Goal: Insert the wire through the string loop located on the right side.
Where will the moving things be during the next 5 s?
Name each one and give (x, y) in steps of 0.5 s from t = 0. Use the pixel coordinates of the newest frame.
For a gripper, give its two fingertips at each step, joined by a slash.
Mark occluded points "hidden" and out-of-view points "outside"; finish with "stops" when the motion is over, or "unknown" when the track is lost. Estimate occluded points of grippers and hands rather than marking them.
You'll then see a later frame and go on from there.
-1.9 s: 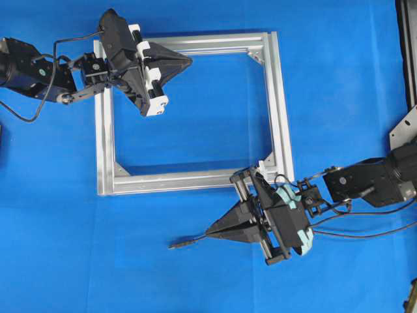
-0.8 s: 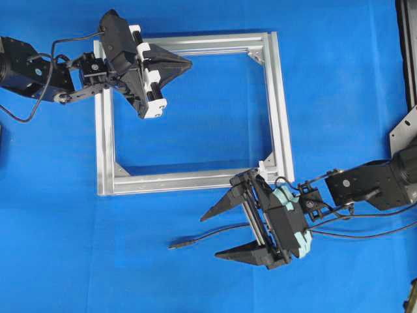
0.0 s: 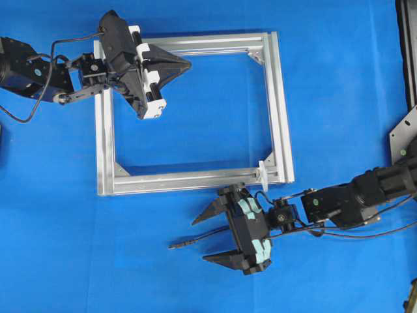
black wire with plug: (293, 230) (293, 233) (293, 234) (292, 233) (292, 232) (292, 231) (292, 231) (298, 229) (305, 226) (317, 218) (332, 206)
robot's right gripper: (204, 258)/(194, 219) (203, 247)/(198, 226) (202, 240)/(202, 239) (203, 241)/(202, 240) (204, 239)/(204, 238) (206, 238)/(205, 237) (206, 238)/(205, 237) (206, 238)/(205, 237) (214, 235)/(213, 234) (271, 219)/(271, 218) (314, 205)/(314, 204)

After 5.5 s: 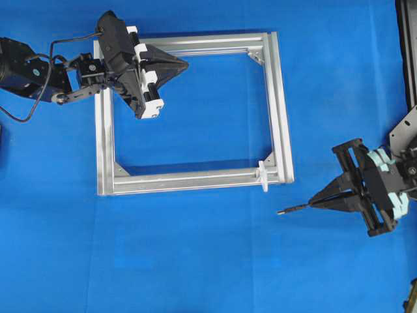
black wire with plug: (347, 195) (344, 171) (344, 167) (344, 167) (344, 167) (344, 167) (338, 170) (329, 173) (323, 177) stops
robot's left gripper: (190, 63)/(191, 66) (190, 63)/(191, 66) (190, 63)/(191, 66) (190, 63)/(191, 66) (190, 64)/(191, 66) (190, 63)/(191, 66) (190, 63)/(191, 66) (190, 63)/(191, 66) (190, 64)/(191, 67) (195, 113)/(196, 116) (189, 169)/(189, 172)
robot's right gripper: (315, 204)/(315, 203) (309, 172)/(309, 171) (309, 169)/(309, 168) (309, 169)/(309, 168) (309, 169)/(309, 168) (309, 169)/(309, 168) (306, 169)/(305, 168) (275, 172)/(275, 171) (261, 174)/(261, 173) stops

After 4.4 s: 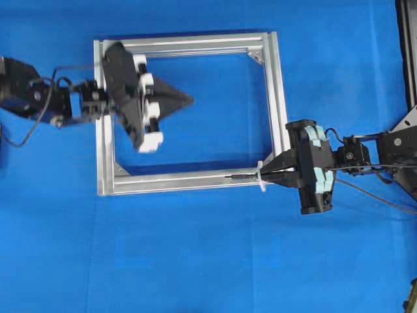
robot's left gripper: (195, 100)/(196, 103) (190, 167)/(190, 170) (200, 169)/(200, 172) (232, 176)/(232, 179) (237, 177)/(237, 181) (236, 159)/(236, 200) (240, 159)/(240, 203) (242, 162)/(242, 204) (243, 163)/(243, 202) (244, 175)/(244, 181) (244, 174)/(244, 181)

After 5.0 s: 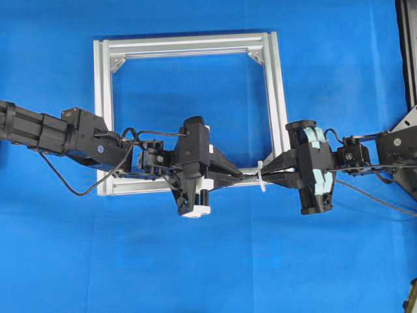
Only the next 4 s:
black wire with plug: (323, 177) (323, 177) (309, 182) (290, 189) (269, 188) (256, 184) (253, 182) (254, 181) (255, 179)
robot's left gripper: (244, 174)/(244, 181) (244, 174)/(244, 181) (231, 174)/(231, 181) (171, 167)/(171, 174) (134, 167)/(133, 173) (101, 171)/(100, 177) (97, 174)/(96, 180) (97, 163)/(92, 193) (100, 156)/(95, 195)
robot's right gripper: (262, 177)/(262, 172) (265, 195)/(261, 155) stops

